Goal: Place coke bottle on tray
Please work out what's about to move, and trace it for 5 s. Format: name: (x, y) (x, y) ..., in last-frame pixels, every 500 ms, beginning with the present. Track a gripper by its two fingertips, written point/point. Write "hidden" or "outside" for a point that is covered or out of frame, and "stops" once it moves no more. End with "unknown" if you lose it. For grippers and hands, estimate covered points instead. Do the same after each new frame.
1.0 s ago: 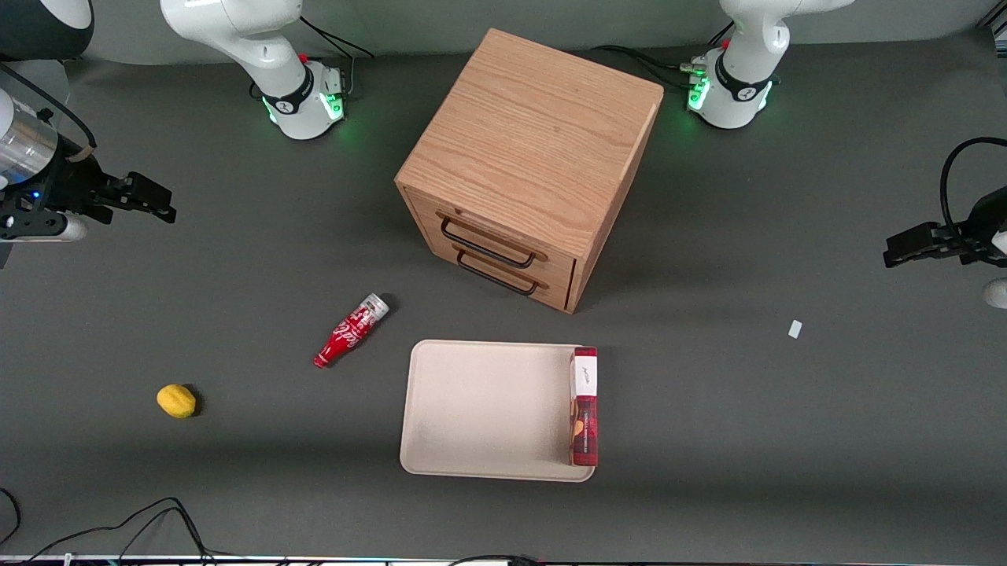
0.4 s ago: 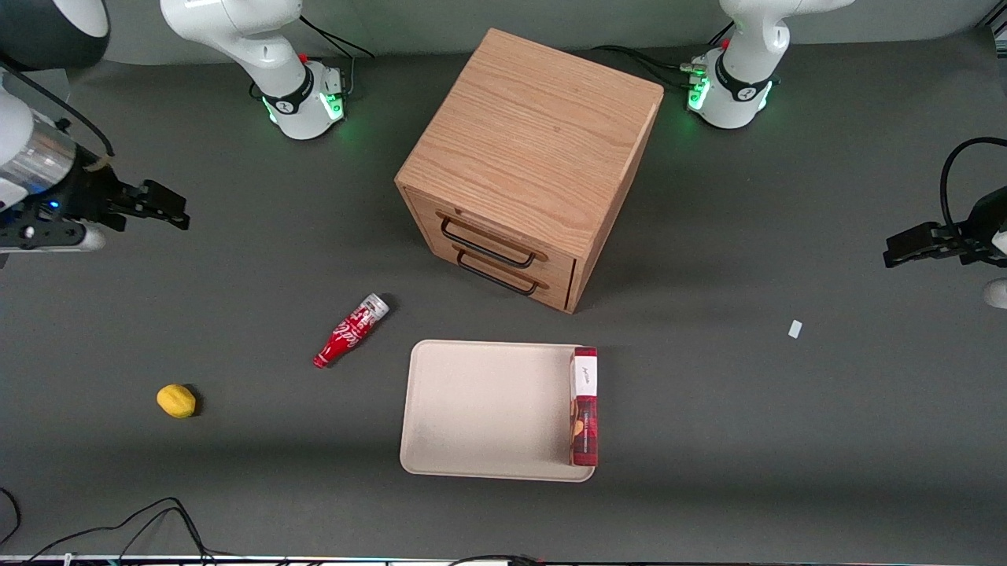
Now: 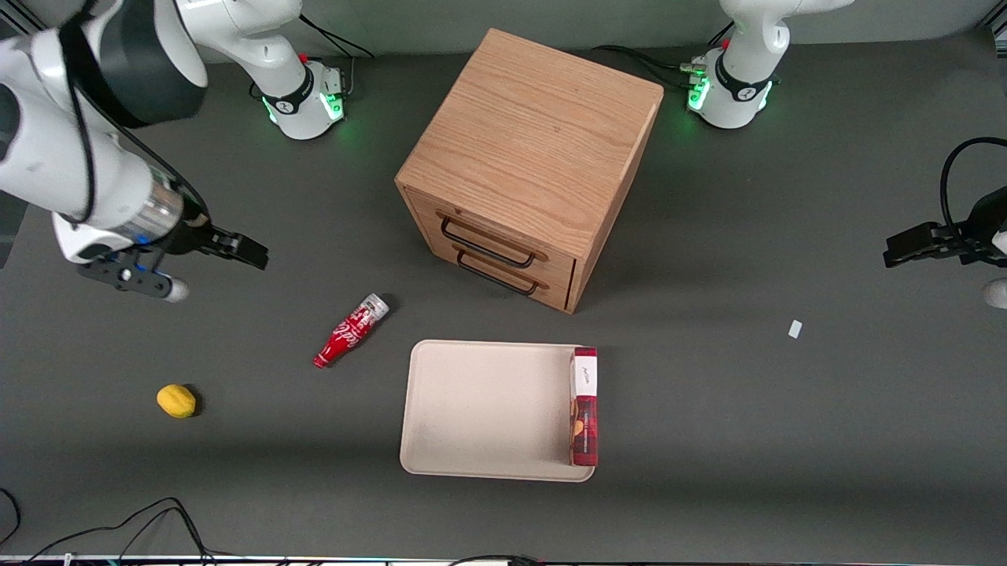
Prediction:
red coke bottle: (352, 330) (352, 330) (352, 330) (352, 330) (352, 330) (353, 330) (353, 331) (340, 337) (306, 343) (342, 373) (401, 410)
gripper: (215, 250)/(265, 264) (289, 282)/(327, 309) (327, 298)/(357, 328) (344, 307)/(372, 335) (347, 310)/(374, 337) (349, 315)/(370, 337) (352, 320)/(368, 335) (333, 326)/(352, 341) (295, 327)/(322, 339) (313, 352)/(346, 353) (392, 403)/(420, 400)

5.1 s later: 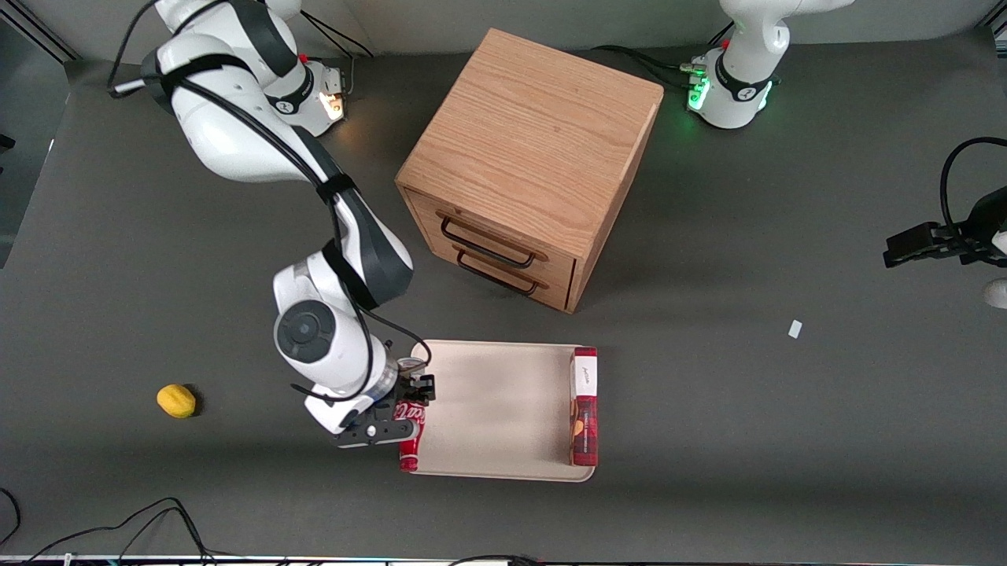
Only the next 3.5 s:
red coke bottle: (411, 417) (422, 417) (429, 417) (435, 417) stops
gripper: (399, 405)/(426, 401) (413, 408)/(437, 405) (420, 408)/(444, 407) (412, 410)/(451, 409) (409, 411)/(451, 410) (380, 430)/(425, 429) (272, 399)/(321, 400) (171, 291)/(224, 295)

